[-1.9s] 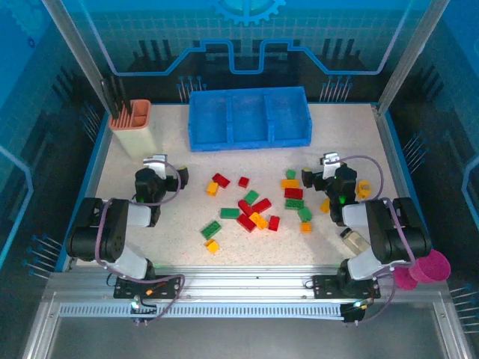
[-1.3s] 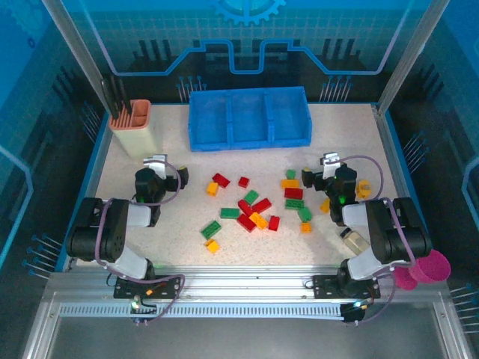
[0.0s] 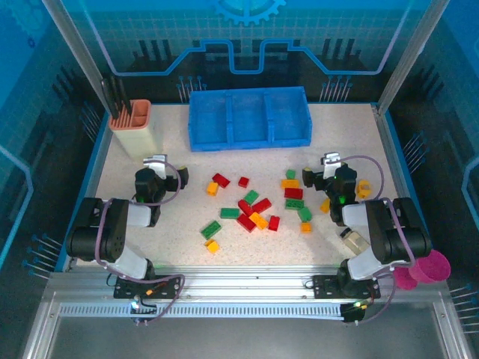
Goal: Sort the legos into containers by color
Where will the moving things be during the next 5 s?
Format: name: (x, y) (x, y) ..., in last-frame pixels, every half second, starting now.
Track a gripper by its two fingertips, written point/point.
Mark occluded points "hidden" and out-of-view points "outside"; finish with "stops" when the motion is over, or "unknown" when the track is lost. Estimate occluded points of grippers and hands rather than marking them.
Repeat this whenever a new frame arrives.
rounded yellow lego: (364, 188) (364, 188) (364, 188) (364, 188) (363, 189) (358, 189) (342, 163) (310, 123) (290, 120) (289, 128) (288, 131)
robot's left gripper: (158, 167)/(182, 167) (150, 137)/(178, 134) (158, 128)/(189, 129) (166, 138)/(196, 141) (172, 143)/(200, 146) (172, 142)/(200, 145) (165, 139)/(195, 142) (165, 139)/(194, 142) (165, 139)/(195, 142) (167, 141)/(196, 144) (164, 138)/(194, 142)
robot's right gripper: (308, 168)/(333, 164) (330, 144)/(357, 151) (349, 171)/(371, 182) (350, 183)/(370, 193) (353, 187)/(371, 194) (354, 185)/(365, 188) (338, 168)/(349, 170) (300, 107)/(311, 107) (282, 123)/(291, 121) (280, 123)/(293, 120) (287, 120)/(301, 117)

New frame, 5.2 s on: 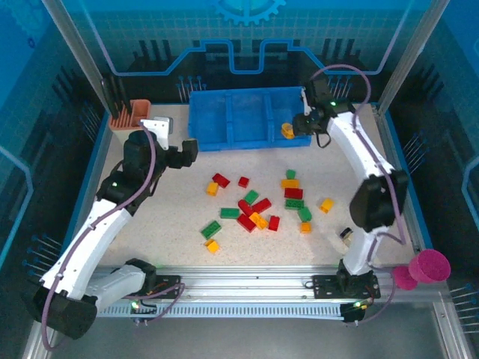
small yellow lego: (326, 205) (326, 205) (326, 205) (326, 202) (326, 196) (325, 191) (324, 186) (322, 182) (314, 165) hidden hidden
robot's left gripper: (161, 138)/(191, 141) (165, 143)/(195, 146) (167, 143)/(196, 147) (165, 142)/(195, 145) (165, 140)/(195, 144) (165, 141)/(195, 144) (165, 141)/(195, 144) (165, 141)/(195, 144) (165, 142)/(195, 145) (166, 140)/(195, 144) (170, 143)/(199, 146)
robot's right gripper: (298, 129)/(314, 128) (322, 191)/(337, 196) (318, 196)/(332, 203) (319, 196)/(333, 202) (322, 199)/(338, 205) (323, 188)/(340, 193) (317, 185)/(336, 187) (320, 188)/(331, 188) (301, 157)/(309, 155) (283, 123)/(290, 121) (280, 127)/(288, 124)

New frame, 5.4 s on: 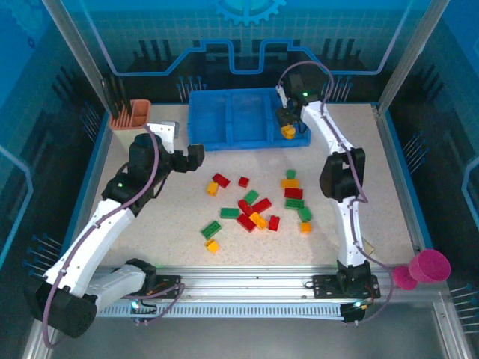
long yellow lego: (290, 183) (290, 183) (290, 183) (291, 183) (293, 179) (295, 173) hidden hidden hidden hidden (284, 112)
robot's left gripper: (170, 143)/(199, 146) (162, 144)/(192, 145) (162, 145)/(192, 146) (162, 145)/(192, 146) (162, 145)/(192, 146) (162, 145)/(191, 146) (160, 144)/(190, 145) (165, 143)/(194, 144) (166, 140)/(196, 141) (165, 139)/(195, 140) (159, 143)/(189, 143)
robot's right gripper: (282, 121)/(295, 116) (286, 138)/(313, 135) (284, 174)/(309, 175) (279, 183)/(304, 185) (284, 187)/(301, 187) (285, 150)/(300, 149) (284, 110)/(299, 109) (277, 105)/(290, 104) (274, 104)/(291, 104) (278, 109)/(296, 109) (296, 169)/(316, 172)

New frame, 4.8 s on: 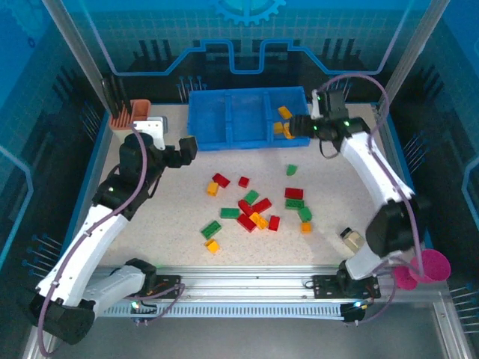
small yellow lego: (305, 227) (305, 227) hidden hidden hidden hidden hidden hidden hidden hidden (287, 123)
robot's left gripper: (160, 138)/(190, 138) (158, 148)/(187, 148) (159, 155)/(188, 156) (157, 156)/(187, 158) (158, 155)/(188, 157) (159, 154)/(190, 158) (163, 156)/(193, 162) (168, 167)/(196, 170) (190, 187)/(214, 191) (204, 192)/(220, 195) (214, 188)/(221, 189)
robot's right gripper: (293, 126)/(314, 127) (296, 217)/(317, 219) (299, 231)/(320, 234) (298, 227)/(309, 228) (290, 175)/(299, 175) (285, 125)/(293, 125) (282, 123)/(290, 123) (280, 121)/(293, 120) (275, 150)/(292, 148) (285, 188)/(302, 186) (291, 205)/(309, 204)

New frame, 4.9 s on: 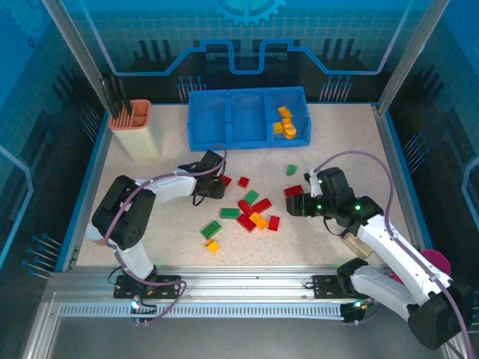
long green lego: (211, 230) (211, 230) (211, 230) (211, 230) (211, 230) (211, 230) (211, 230) hidden (214, 221) (227, 175) (241, 129)
robot's left gripper: (212, 190)/(219, 191) (259, 150)/(266, 153) (289, 130)/(296, 133) (279, 122)/(290, 126) (286, 98)/(300, 104) (225, 119)/(243, 126) (172, 170)/(193, 174) (160, 184)/(184, 190) (156, 183)/(182, 190) (157, 181)/(183, 188) (165, 179)/(190, 183)
robot's right gripper: (289, 203)/(307, 201) (297, 220)/(315, 220) (296, 231)/(312, 234) (291, 232)/(308, 234) (281, 224)/(297, 219) (257, 229)/(269, 217) (224, 251)/(229, 232) (226, 245)/(221, 225) (216, 237)/(209, 221) (216, 223)/(214, 217) (241, 131)/(244, 126)

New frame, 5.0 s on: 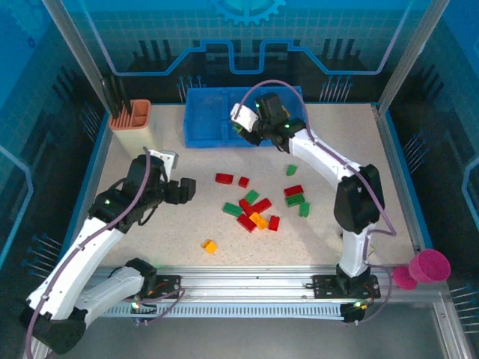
long red lego: (224, 179) (224, 179) (224, 179) (224, 179) hidden hidden hidden (222, 183) hidden hidden (211, 129)
robot's left gripper: (165, 179)/(190, 183) (182, 182)/(205, 179) (201, 190)/(222, 180) (209, 187)/(226, 173) (215, 190)/(227, 173) (215, 189)/(226, 174) (216, 189)/(221, 182) (215, 183)/(221, 178) (200, 126)/(206, 122) (206, 117)/(212, 114) (202, 125)/(211, 120)
robot's right gripper: (241, 131)/(244, 126) (237, 124)/(240, 120) (237, 129)/(243, 119) (238, 116)/(248, 103) (255, 125)/(268, 112) (254, 144)/(268, 132) (257, 147)/(271, 134) (264, 157)/(278, 144) (277, 187)/(291, 176) (280, 195)/(295, 185) (274, 198)/(290, 186)

